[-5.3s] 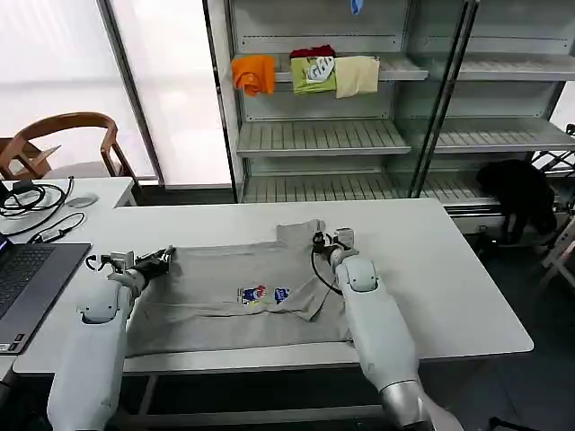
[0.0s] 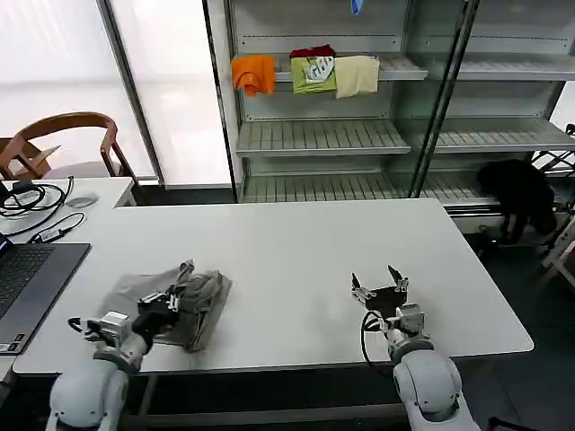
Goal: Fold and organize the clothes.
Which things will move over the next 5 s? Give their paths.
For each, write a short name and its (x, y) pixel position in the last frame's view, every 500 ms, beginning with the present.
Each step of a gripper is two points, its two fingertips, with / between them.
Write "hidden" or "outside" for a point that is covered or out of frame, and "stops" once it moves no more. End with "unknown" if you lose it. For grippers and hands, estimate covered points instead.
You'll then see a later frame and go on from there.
gray polo shirt: (168, 307) (167, 308) (166, 308) (166, 308) (166, 308) (166, 308) (165, 307) (126, 295) (71, 272) (110, 282) (184, 284)
robot's left gripper: (181, 281)/(182, 281) (200, 285)/(230, 291) (206, 280)/(236, 284) (104, 275)/(137, 276) (98, 288)/(129, 287) (125, 297)/(125, 297) (132, 298)/(132, 298) (107, 281)/(108, 281) (22, 213)/(25, 214) (137, 269)/(139, 270) (219, 264)/(220, 264)
robot's right gripper: (353, 269)/(384, 262) (350, 270)/(380, 263) (347, 267)/(378, 260) (342, 268)/(373, 261) (345, 271)/(376, 263) (344, 271)/(375, 263) (346, 270)/(378, 262) (342, 267)/(373, 259) (338, 269)/(368, 262) (348, 278)/(378, 271) (350, 278)/(380, 271)

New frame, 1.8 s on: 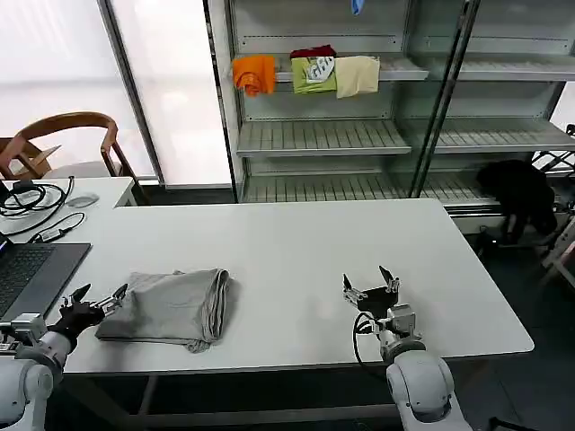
gray polo shirt: (166, 308) (166, 308) (166, 308) (152, 303) (97, 284) (69, 269) (152, 289) (214, 281) (239, 279) stops
robot's left gripper: (94, 282)/(125, 281) (103, 294)/(134, 293) (130, 298)/(130, 298) (128, 297)/(129, 297) (51, 245)/(53, 245) (68, 234)/(71, 235) (188, 270)/(190, 270) (243, 257)/(271, 264) (268, 251)/(297, 257) (206, 236)/(237, 239) (161, 249)/(193, 248)
robot's right gripper: (344, 270)/(375, 262) (344, 271)/(375, 264) (346, 271)/(377, 263) (344, 269)/(376, 262) (337, 267)/(368, 259) (342, 275)/(372, 268) (349, 278)/(379, 271) (348, 277)/(379, 270) (327, 277)/(357, 270) (294, 272)/(298, 272) (286, 283)/(286, 283)

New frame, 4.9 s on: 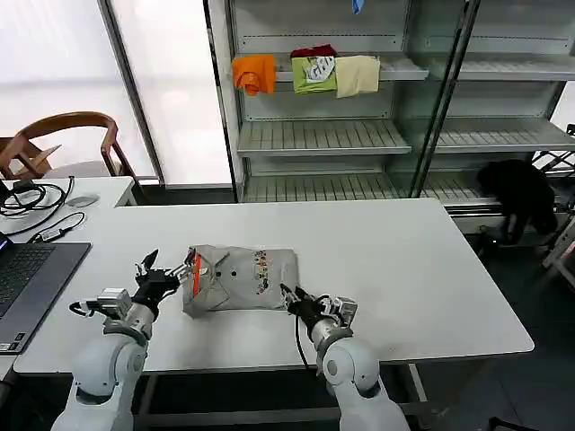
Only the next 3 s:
gray polo shirt: (239, 279) (248, 281) (277, 286) stops
robot's left gripper: (165, 247)/(197, 246) (148, 254)/(180, 252) (147, 259)/(179, 257) (148, 263)/(179, 261) (154, 275)/(184, 272) (155, 284)/(185, 280) (157, 283)/(186, 279)
robot's right gripper: (287, 282)/(287, 282) (290, 285)/(290, 285) (307, 286)/(333, 291) (339, 284)/(370, 281) (377, 267)/(410, 261) (381, 263)/(415, 257) (383, 266)/(417, 258)

